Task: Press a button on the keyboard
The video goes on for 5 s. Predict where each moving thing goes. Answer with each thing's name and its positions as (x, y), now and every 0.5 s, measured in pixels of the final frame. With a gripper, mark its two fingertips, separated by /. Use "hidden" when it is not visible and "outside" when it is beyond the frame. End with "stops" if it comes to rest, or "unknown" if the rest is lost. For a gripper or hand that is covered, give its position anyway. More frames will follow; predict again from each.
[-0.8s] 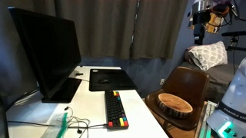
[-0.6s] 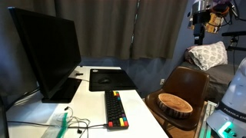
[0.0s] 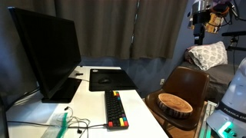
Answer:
gripper: (200, 45)/(197, 44) (192, 52)/(191, 53) (172, 65)/(171, 68) (157, 75)/(156, 80) (155, 75)/(155, 79) (151, 81)/(151, 85) (143, 100)/(143, 102) (131, 108)/(131, 108) (127, 110)/(127, 110) (127, 110)/(127, 110) (127, 113)/(127, 113)

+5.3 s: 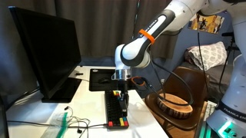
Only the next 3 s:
gripper: (126, 115)/(126, 116) (122, 115)/(122, 115) (121, 115)/(121, 116) (121, 116)/(121, 116) (121, 116)/(121, 116) (121, 116)/(121, 116) (121, 108)/(121, 108)

